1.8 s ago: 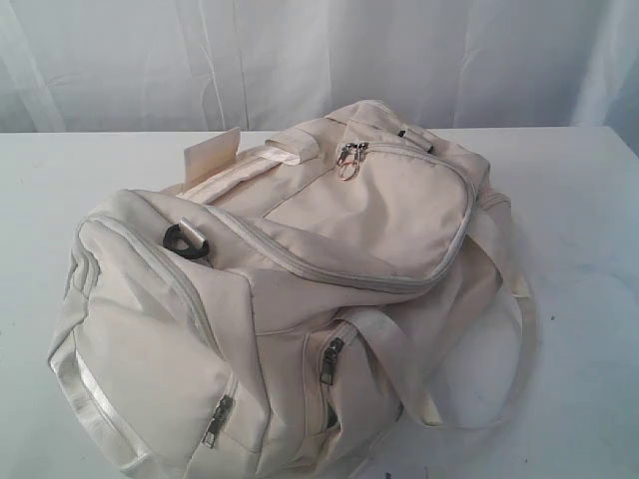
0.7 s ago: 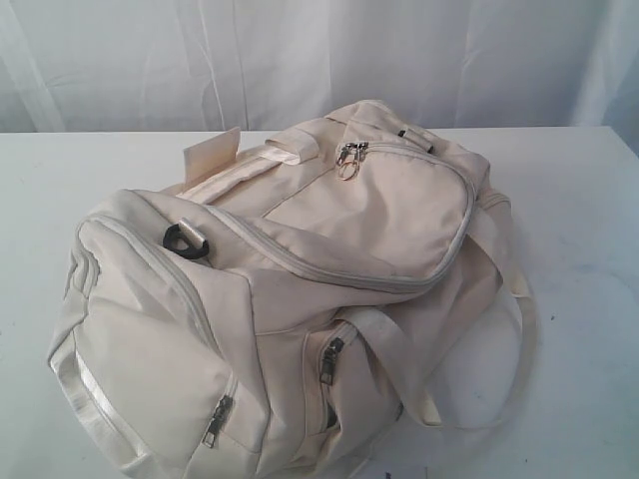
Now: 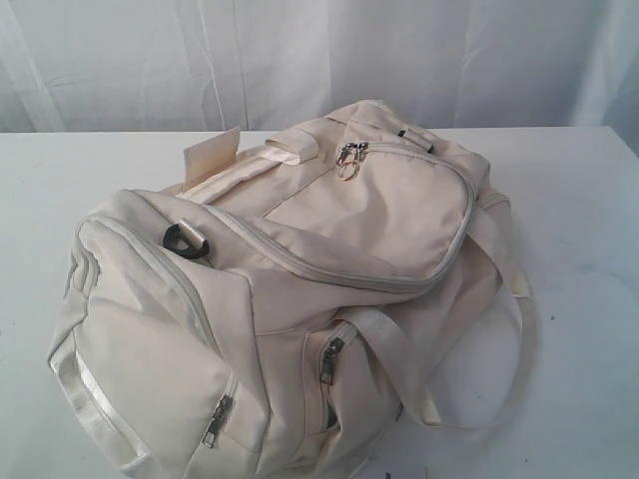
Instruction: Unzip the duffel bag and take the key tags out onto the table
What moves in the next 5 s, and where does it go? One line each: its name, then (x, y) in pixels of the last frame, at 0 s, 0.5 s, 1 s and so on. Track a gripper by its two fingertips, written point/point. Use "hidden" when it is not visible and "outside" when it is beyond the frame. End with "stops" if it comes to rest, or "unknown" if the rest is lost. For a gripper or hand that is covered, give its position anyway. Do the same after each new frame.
robot's left gripper: outside outside outside outside (179, 287)/(180, 291) (179, 291)/(180, 294) stops
robot's right gripper: outside outside outside outside (405, 132)/(405, 132) (307, 168)/(341, 170) (329, 165)/(364, 168) (328, 179)/(361, 185) (330, 181)/(353, 187) (347, 150)/(371, 151) (379, 145)/(405, 141)

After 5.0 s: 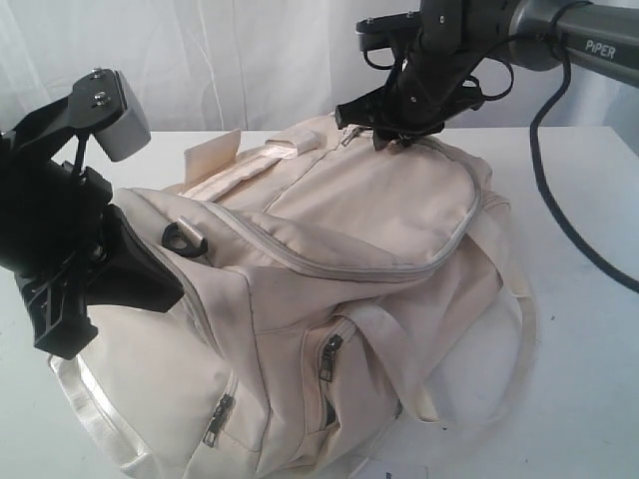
robot's right gripper: (379, 145)/(405, 141) (413, 145)/(436, 136) (459, 148)/(459, 148) (365, 136)/(402, 132) (362, 148)/(398, 141) (369, 158)/(394, 139) (415, 144)/(416, 143) (445, 133)/(446, 132) (475, 121)/(476, 121) (491, 119)/(492, 118) (503, 87)/(504, 86)

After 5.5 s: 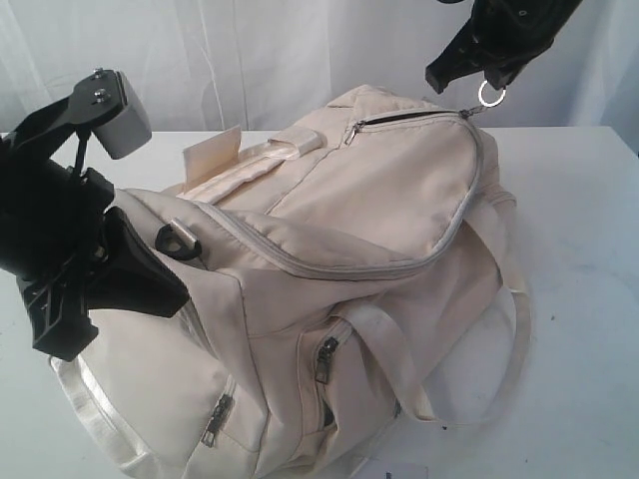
robot's left gripper: (183, 300)/(184, 304) (183, 301)/(184, 304) (183, 301)/(184, 304) (166, 180)/(168, 183) (180, 204)/(182, 206) (203, 207)/(205, 210) (204, 207)/(206, 210) (207, 209)/(209, 211) stops
robot's right gripper: (499, 80)/(500, 79) (508, 120)/(509, 119) (541, 137)/(542, 136) (534, 183)/(534, 183) (448, 165)/(489, 165) (438, 187)/(487, 189) (455, 201)/(483, 201) (495, 219)/(525, 215) (480, 271)/(508, 268) (435, 314)/(460, 315) (393, 311)/(413, 315)

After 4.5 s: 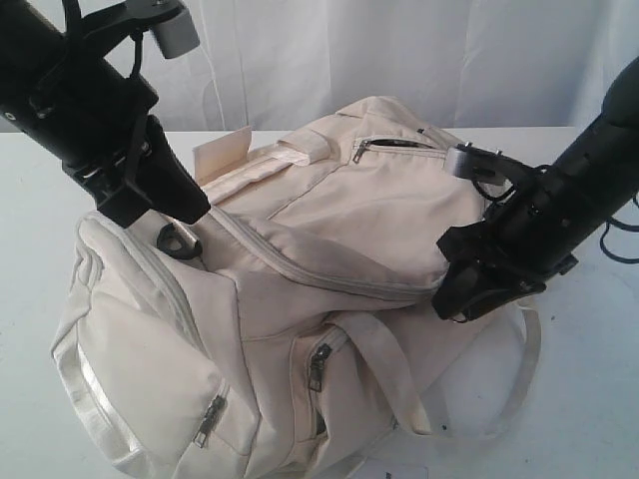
robot's left gripper: (207, 212)/(208, 214) (207, 212)/(209, 214) (203, 211)/(205, 213) (159, 249)/(160, 252) (123, 281)/(125, 284) (121, 283)/(123, 286) (117, 280)/(119, 284) (117, 281)/(119, 285) (180, 225)/(183, 228) (204, 184)/(206, 186) (209, 207)/(221, 231)
robot's right gripper: (435, 314)/(460, 315) (393, 311)/(413, 315) (366, 309)/(386, 309) (319, 310)/(340, 307) (241, 312)/(266, 311) (188, 281)/(219, 282) (150, 234)/(185, 241) (183, 222)/(237, 228) (333, 222)/(364, 173) (318, 240)/(343, 182) (302, 257)/(325, 194)

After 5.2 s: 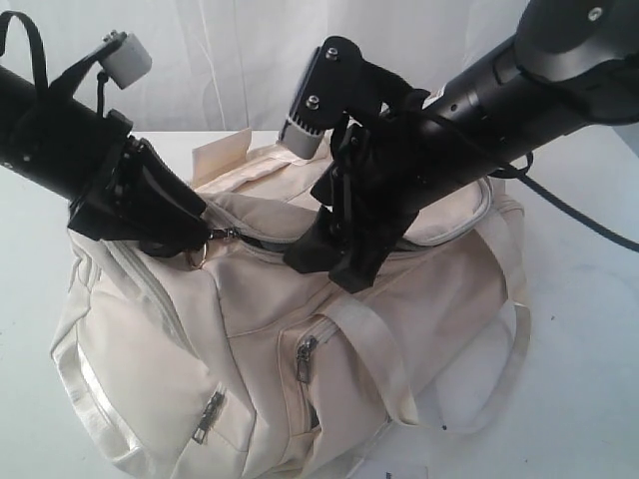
robot's left gripper: (206, 219)/(217, 243) (222, 248)/(232, 280) (222, 240)/(230, 263) (184, 178)/(202, 202) (134, 159)/(159, 176) (116, 161)/(151, 179) (91, 109)/(136, 132) (211, 167)/(237, 210) (335, 223)/(350, 291) (353, 230)/(362, 262) (349, 170)/(353, 177)
robot's right gripper: (292, 260)/(316, 198) (297, 256)/(311, 218) (307, 254)/(308, 250) (307, 260)/(309, 256) (304, 252)/(305, 249) (305, 262)/(307, 258) (309, 266)/(310, 262) (383, 243)/(425, 188) (551, 132)/(624, 86) stops

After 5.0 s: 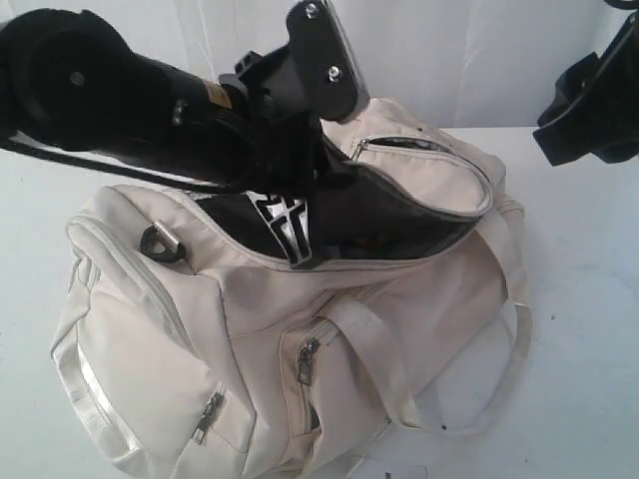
robot's left gripper: (349, 170)/(353, 177) (192, 41)/(198, 44) (91, 137)/(99, 136) (55, 116)/(116, 112) (7, 19)/(74, 20) (10, 114)/(14, 116) (4, 128)/(8, 127) (11, 116)/(15, 115) (8, 107)/(12, 108) (24, 112)/(29, 113) (36, 104)/(40, 105)
robot's right gripper: (551, 130)/(624, 84) (549, 128)/(623, 82) (540, 130)/(610, 87) (541, 131)/(610, 88) (548, 126)/(618, 82) (561, 52)/(635, 8) (497, 76)/(551, 52) (381, 34)/(419, 13) (358, 145)/(387, 128) (371, 131)/(402, 117) (374, 102)/(403, 107)

